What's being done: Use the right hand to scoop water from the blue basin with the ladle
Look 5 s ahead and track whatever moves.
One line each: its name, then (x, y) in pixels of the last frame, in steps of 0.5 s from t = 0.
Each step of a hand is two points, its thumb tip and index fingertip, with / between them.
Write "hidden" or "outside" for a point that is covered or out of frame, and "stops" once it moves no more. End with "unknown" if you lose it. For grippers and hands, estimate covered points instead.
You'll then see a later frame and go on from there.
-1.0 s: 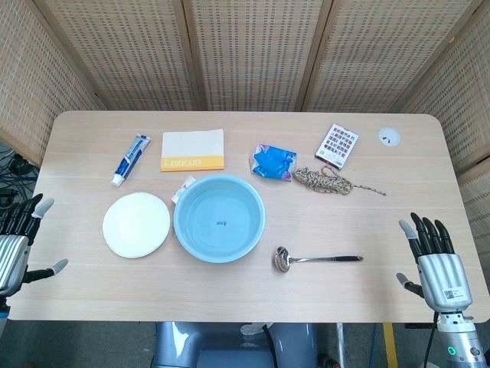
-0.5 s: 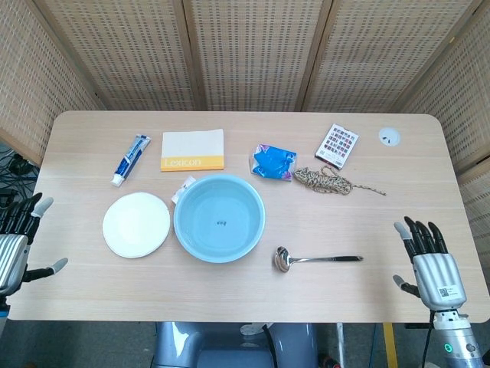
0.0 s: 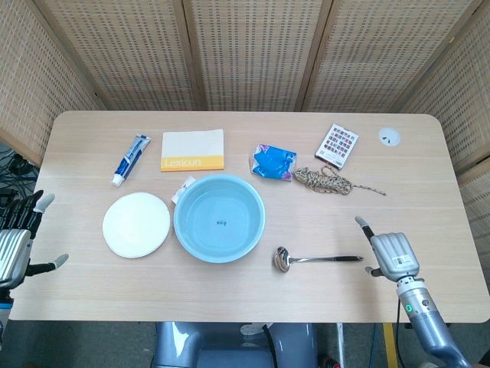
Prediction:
steel ladle with black handle: (314, 259) (314, 259) (314, 259) (314, 259) (314, 259) (314, 260) (317, 262) (315, 275) (303, 268) (284, 240) (257, 212)
left robot hand: (67, 256)/(54, 195) (66, 255)/(51, 194) (66, 255)/(51, 195) (67, 256)/(52, 195) (68, 256)/(53, 196) (68, 256)/(53, 196) (69, 257)/(55, 197) (70, 257)/(57, 197) (72, 254)/(59, 195) (72, 250)/(59, 191) (71, 246)/(58, 188)
right robot hand: (366, 268)/(356, 218) (340, 271)/(333, 243) (338, 268)/(332, 247) (339, 269)/(335, 250) (339, 270)/(335, 252) (339, 269)/(336, 253) (344, 266)/(338, 253) (340, 269)/(334, 260) (328, 257)/(322, 249) (310, 229)/(304, 221) (284, 202)/(278, 193)

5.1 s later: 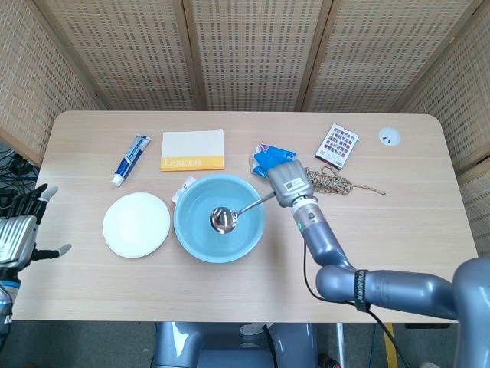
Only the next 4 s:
steel ladle with black handle: (252, 206) (245, 197) (246, 193) (247, 197) (246, 206) (248, 210) (250, 202) (249, 200) (248, 194)
right robot hand: (279, 197)/(273, 188) (263, 193)/(258, 183) (257, 190)/(251, 182) (254, 195)/(248, 188) (255, 203)/(249, 195) (259, 208)/(252, 200) (263, 201)/(256, 192) (263, 198)/(257, 190) (262, 192)/(256, 184)

